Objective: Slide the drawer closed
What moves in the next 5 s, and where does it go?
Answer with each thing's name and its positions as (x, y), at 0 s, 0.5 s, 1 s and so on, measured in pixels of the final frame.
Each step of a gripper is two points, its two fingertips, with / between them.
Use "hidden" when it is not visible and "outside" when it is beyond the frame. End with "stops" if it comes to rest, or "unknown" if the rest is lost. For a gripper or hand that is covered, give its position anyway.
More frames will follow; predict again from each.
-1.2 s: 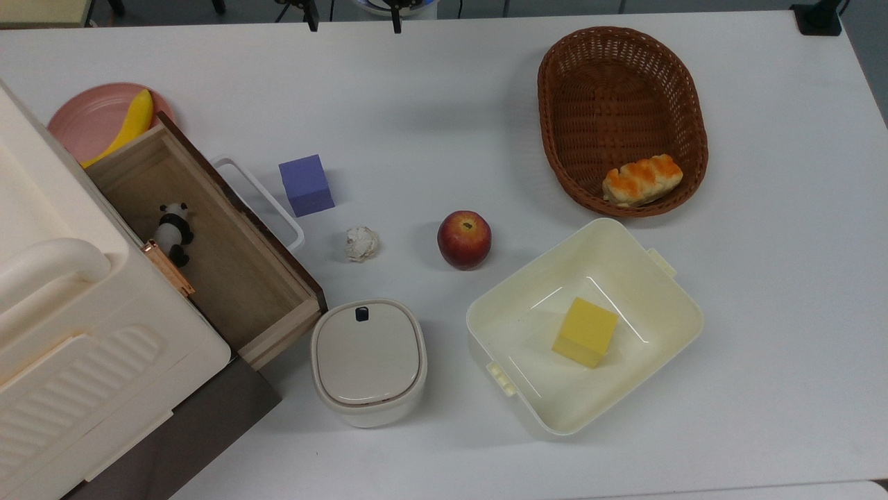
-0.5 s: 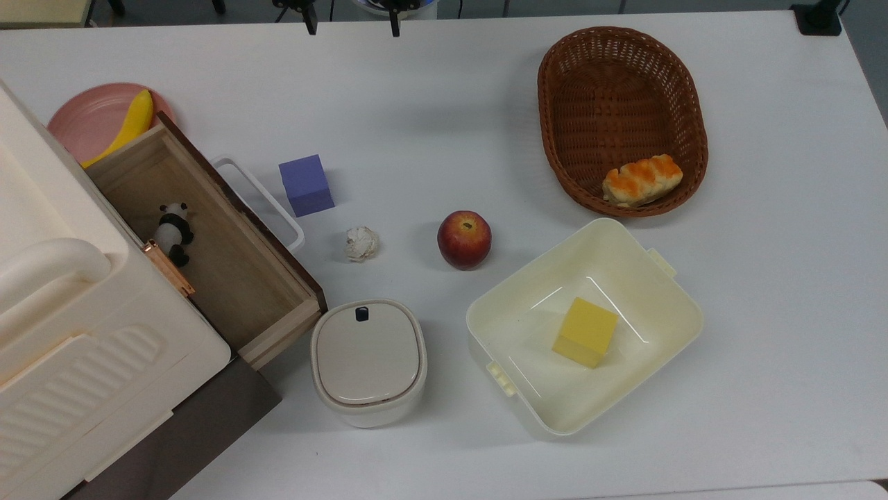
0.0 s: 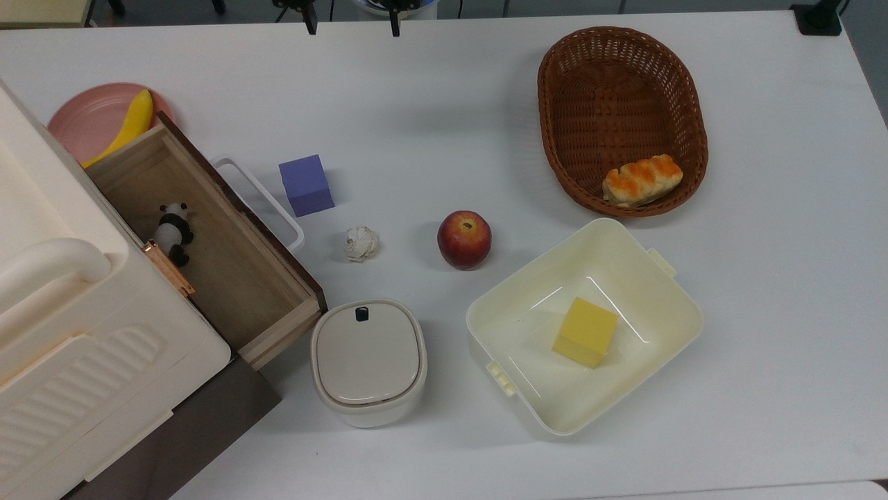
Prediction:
wooden drawer with white handle: (183, 253) (183, 253) (183, 253) (183, 253) (183, 253) (183, 253) (182, 253) (169, 262) (148, 276) (130, 288) (116, 298)
gripper: (317, 28)/(394, 30) (336, 37)/(379, 37) (358, 45)/(361, 45) (362, 81)/(365, 82) (338, 161)/(341, 162) (306, 191)/(309, 193) (294, 202)/(296, 204) (268, 207)/(270, 209) (236, 213)/(238, 215) (222, 222)/(223, 224) (198, 229)/(200, 231)

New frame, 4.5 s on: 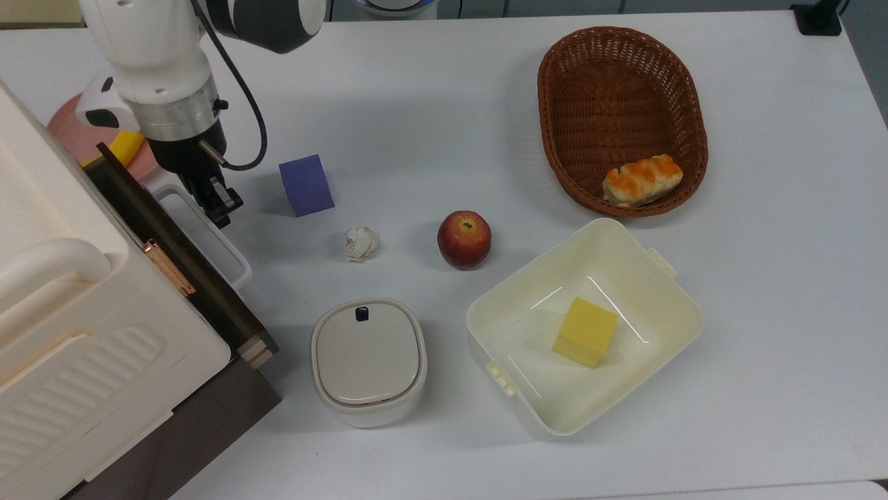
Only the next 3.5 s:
wooden drawer with white handle: (129, 289) (115, 299) (101, 308) stops
gripper: (221, 223)/(223, 225) (197, 229)/(198, 231) (188, 232)/(190, 233) (260, 251)/(262, 253) (342, 245)/(346, 246) (350, 106)/(361, 108) (327, 71)/(371, 74) (321, 59)/(400, 58)

